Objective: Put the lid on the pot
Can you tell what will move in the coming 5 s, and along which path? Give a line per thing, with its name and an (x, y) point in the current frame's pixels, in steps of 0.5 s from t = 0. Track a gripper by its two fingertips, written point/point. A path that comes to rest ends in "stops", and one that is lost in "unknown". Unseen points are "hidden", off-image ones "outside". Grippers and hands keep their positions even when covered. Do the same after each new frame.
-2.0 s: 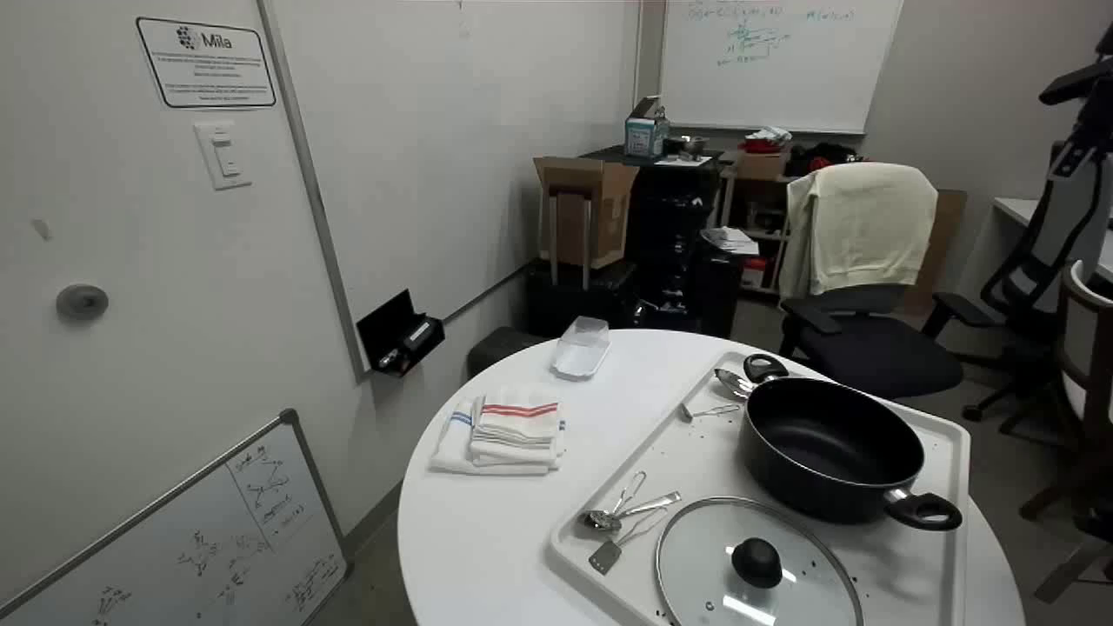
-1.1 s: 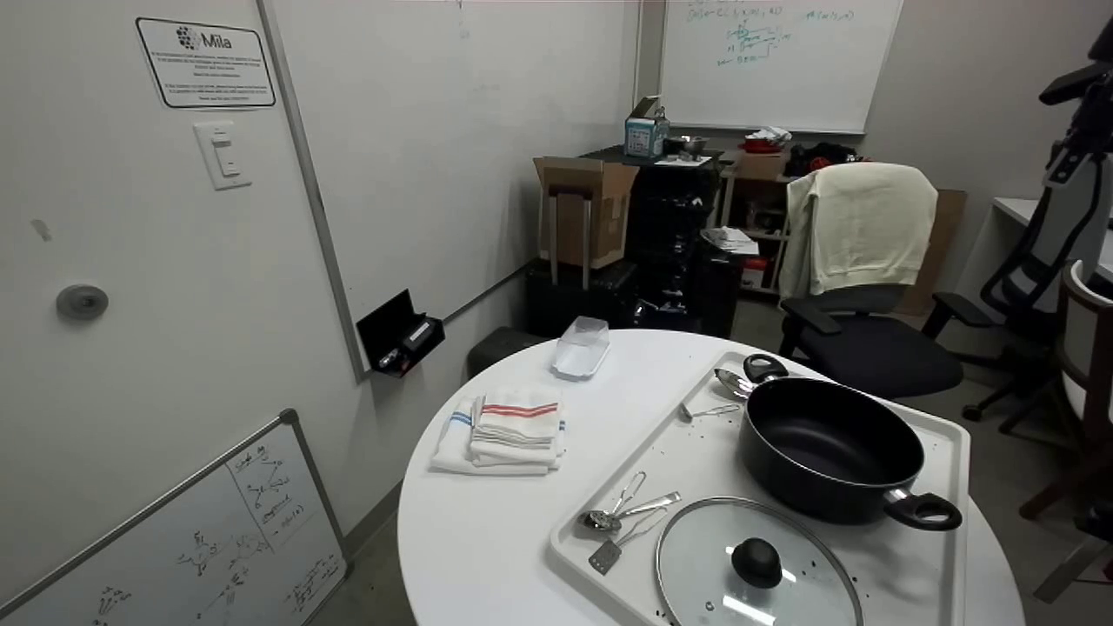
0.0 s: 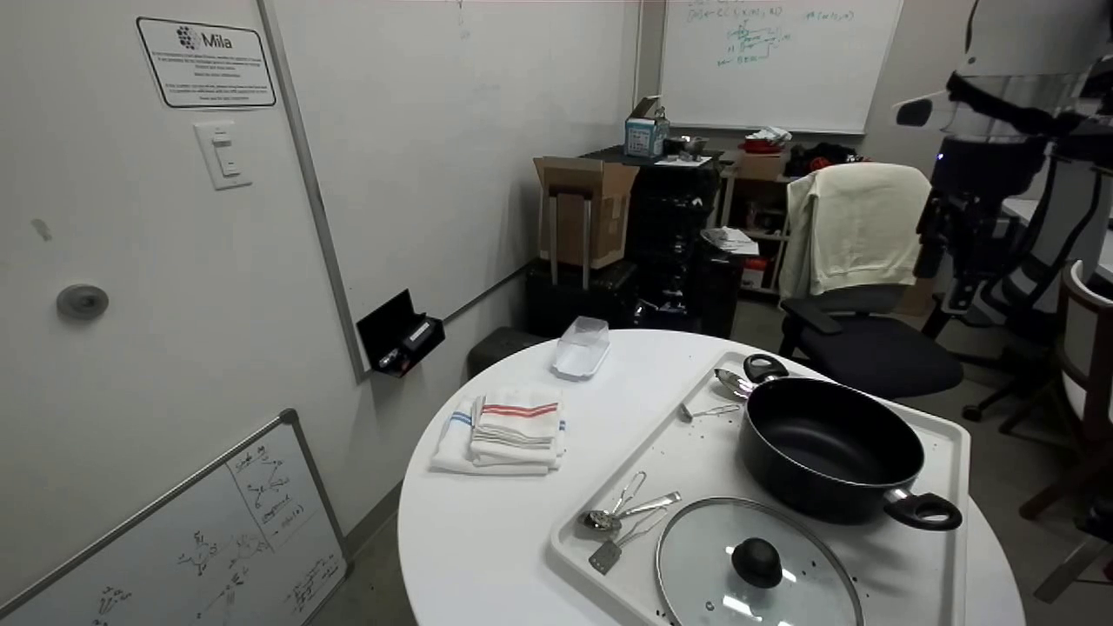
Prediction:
glass lid with black knob: (758, 576) (758, 576) (758, 576) (758, 576) (758, 576) (758, 576) (758, 575) (754, 572) (750, 569) (756, 553) (781, 526)
gripper: (920, 277)/(948, 310) (848, 345)/(884, 387) (806, 416)/(851, 467) (786, 470)/(835, 527) (762, 506)/(811, 565) (743, 516)/(788, 575) (733, 521)/(774, 576) (739, 538)/(762, 569) (736, 537)/(760, 569) (734, 512)/(758, 543) (758, 477)/(786, 507)

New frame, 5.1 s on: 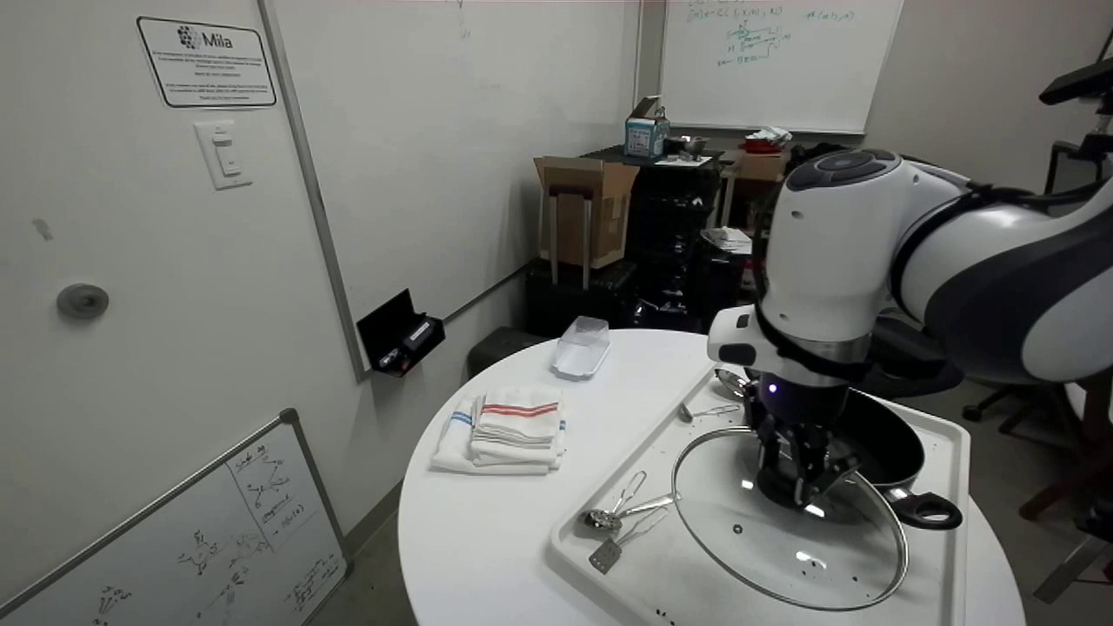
glass lid with black knob: (790, 518) (824, 473) (845, 436) (865, 401) (857, 405) (848, 413) (842, 419) (840, 422) stops
gripper: (766, 466)/(796, 496) (799, 427)/(827, 452) (837, 385)/(860, 407) (853, 362)/(871, 382) (853, 370)/(868, 389) (838, 379)/(851, 399) (836, 386)/(848, 406) (832, 387)/(844, 407) stops

